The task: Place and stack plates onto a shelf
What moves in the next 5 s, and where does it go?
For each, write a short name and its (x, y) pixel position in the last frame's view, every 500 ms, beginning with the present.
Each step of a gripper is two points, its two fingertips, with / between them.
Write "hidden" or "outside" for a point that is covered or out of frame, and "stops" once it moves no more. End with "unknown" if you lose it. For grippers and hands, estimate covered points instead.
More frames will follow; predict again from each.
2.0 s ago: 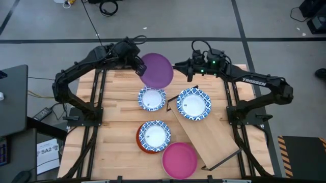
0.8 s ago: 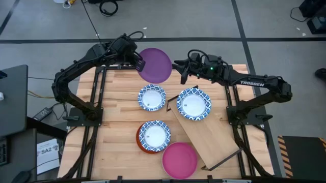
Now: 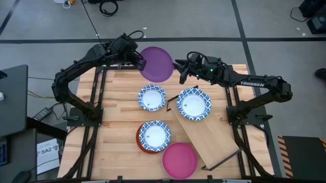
purple plate: (156, 64) (159, 65) (161, 68) (163, 70) (164, 71) (166, 69) (171, 71) (182, 91) (195, 116) (203, 126) (212, 136)
robot's left gripper: (139, 58)/(140, 58) (142, 59)/(142, 60) (145, 64)/(145, 64) (146, 65)/(147, 66) (146, 65)/(149, 68) (139, 61)/(142, 65) (129, 80)/(130, 85) (135, 93)/(136, 98) stops
robot's right gripper: (173, 63)/(176, 60) (174, 62)/(177, 59) (175, 61)/(177, 60) (177, 60)/(177, 60) (177, 60)/(177, 60) (180, 58)/(180, 58) (182, 59)/(183, 59) (190, 78)/(190, 78) (198, 108)/(198, 108) (208, 125)/(208, 124) (215, 125)/(215, 125)

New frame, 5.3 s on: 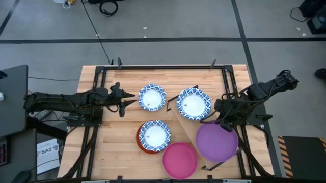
robot's left gripper: (136, 95)/(136, 100) (136, 95)/(136, 100) (136, 95)/(136, 100) (136, 95)/(136, 100) (136, 95)/(136, 100) (136, 95)/(136, 100) (136, 95)/(136, 100) (136, 95)/(136, 100) (132, 86)/(135, 89) (137, 85)/(140, 87) (137, 88)/(139, 89)
robot's right gripper: (216, 123)/(216, 123) (215, 125)/(215, 124) (214, 122)/(214, 121) (216, 122)/(216, 120) (216, 124)/(217, 119) (216, 124)/(217, 119) (216, 120)/(217, 115) (216, 99)/(218, 94) (210, 87)/(213, 83) (203, 86)/(206, 82) (201, 83)/(204, 79)

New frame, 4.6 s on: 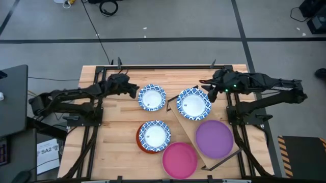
blue patterned paper plate: (152, 98) (152, 98) (152, 97) (154, 96) (155, 96) (155, 97) (155, 97) (155, 97) (156, 97) (157, 95) (158, 90)
robot's left gripper: (137, 85)/(140, 87) (137, 89)/(139, 90) (137, 92)/(140, 94) (139, 95)/(142, 96) (141, 95)/(143, 96) (141, 97)/(144, 97) (141, 97)/(144, 98) (141, 97)/(144, 97) (143, 99)/(146, 99) (145, 98)/(146, 99) (147, 93)/(147, 93)

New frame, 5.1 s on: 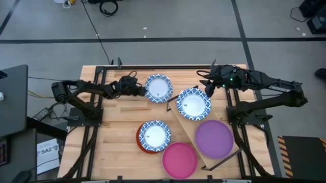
blue patterned paper plate: (158, 88) (159, 82) (160, 75) (160, 70) (160, 69) (160, 68) (160, 68) (164, 62) (175, 58) (183, 79) (188, 96)
robot's left gripper: (147, 91)/(147, 91) (149, 77)/(149, 77) stops
robot's right gripper: (200, 81)/(203, 77) (191, 72)/(195, 69) (175, 64)/(179, 61) (171, 67)/(174, 64) (171, 68)/(173, 65) (172, 67)/(172, 67) (172, 66)/(172, 66) (177, 59)/(177, 59) (191, 52)/(191, 52) (198, 74)/(198, 74) (201, 90)/(201, 90)

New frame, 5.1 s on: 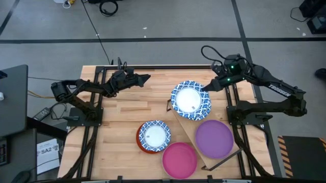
robot's left gripper: (149, 75)/(151, 76) (149, 75)/(151, 76) (149, 75)/(150, 76) (149, 75)/(150, 76) (149, 75)/(150, 76) (149, 75)/(150, 76) (149, 75)/(150, 76) (153, 81)/(154, 84) (159, 95)/(159, 100) (162, 115)/(161, 121) (164, 133)/(162, 140)
robot's right gripper: (202, 90)/(202, 90) (204, 91)/(204, 91) (206, 92)/(206, 92) (206, 91)/(206, 91) (205, 92)/(207, 91) (205, 90)/(207, 89) (206, 84)/(210, 81) stops

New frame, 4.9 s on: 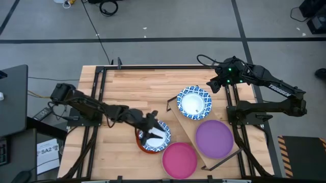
blue patterned paper plate: (155, 136) (155, 136) (155, 136) (155, 136) (155, 136) (155, 135) (155, 135) (154, 134) (155, 135) (155, 133) (153, 129)
robot's left gripper: (165, 131)/(162, 138) (157, 142)/(154, 149) (145, 146)/(142, 153) (142, 144)/(140, 150) (144, 140)/(142, 146) (145, 140)/(142, 145) (146, 141)/(144, 145) (145, 142)/(145, 144) (149, 145)/(148, 146) (148, 144)/(148, 144) (144, 133)/(144, 133)

